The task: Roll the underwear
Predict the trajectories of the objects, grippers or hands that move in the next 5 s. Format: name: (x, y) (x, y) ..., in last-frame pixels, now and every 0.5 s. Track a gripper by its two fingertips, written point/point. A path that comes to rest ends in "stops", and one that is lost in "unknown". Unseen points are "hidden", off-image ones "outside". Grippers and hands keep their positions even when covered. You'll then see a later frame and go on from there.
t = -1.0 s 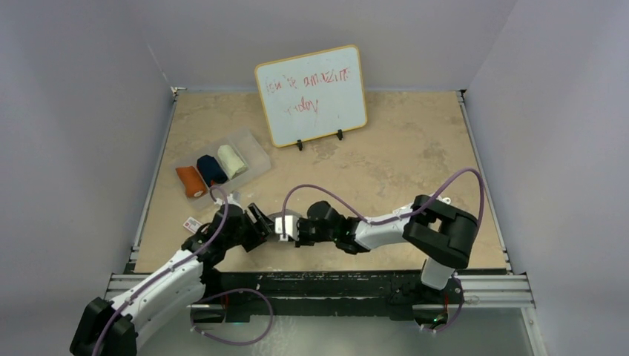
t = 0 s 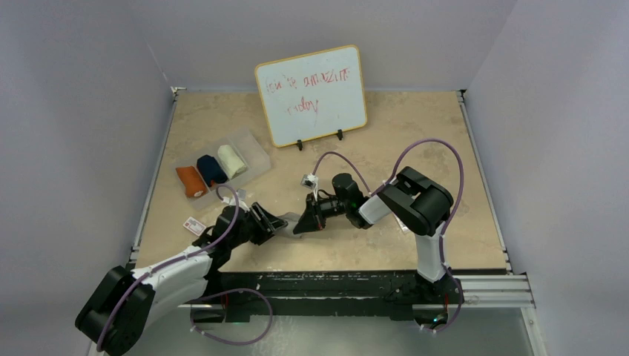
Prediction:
gray underwear: (288, 224) (290, 224) (287, 223) (287, 222) (288, 222) (290, 222) (292, 219) (292, 216) (292, 214) stops
robot's left gripper: (278, 229)/(285, 222) (282, 225)/(286, 221) (282, 225)/(286, 221) (279, 227)/(287, 220) (274, 230)/(286, 219) (278, 224)/(289, 214) (285, 216)/(289, 213) (286, 216)/(290, 212) (285, 217)/(290, 212) (285, 218)/(296, 208) (292, 216)/(302, 205)
robot's right gripper: (294, 231)/(294, 230) (301, 226)/(304, 219) (292, 236)/(293, 218) (292, 230)/(292, 227) (294, 223)/(294, 223) (294, 224)/(294, 224) (297, 221)/(299, 217) (294, 227)/(299, 212) (296, 223)/(297, 220) stops

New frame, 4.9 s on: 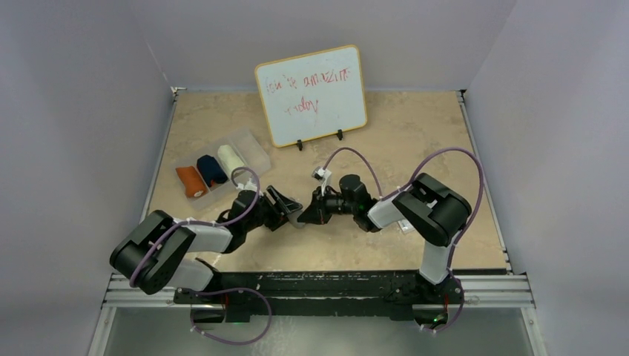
gray underwear: (296, 213) (299, 210) (287, 187) (274, 164) (257, 150) (251, 148) (249, 152) stops
robot's left gripper: (292, 216)/(301, 206) (299, 211)/(304, 206) (295, 212)/(299, 209) (265, 157)/(270, 155) (248, 145)/(253, 142) (251, 145)/(255, 141) (250, 147)/(254, 144) (247, 152)/(251, 148) (242, 153)/(253, 142) (234, 139)/(250, 125) (211, 138)/(235, 127)
robot's right gripper: (298, 219)/(298, 218) (300, 219)/(301, 218) (307, 224)/(317, 207) (316, 217)/(332, 204) (320, 217)/(337, 205) (329, 216)/(347, 203) (331, 218)/(351, 205) (332, 220)/(351, 207) (332, 220)/(351, 208) (332, 210)/(353, 197) (382, 140)/(407, 143)

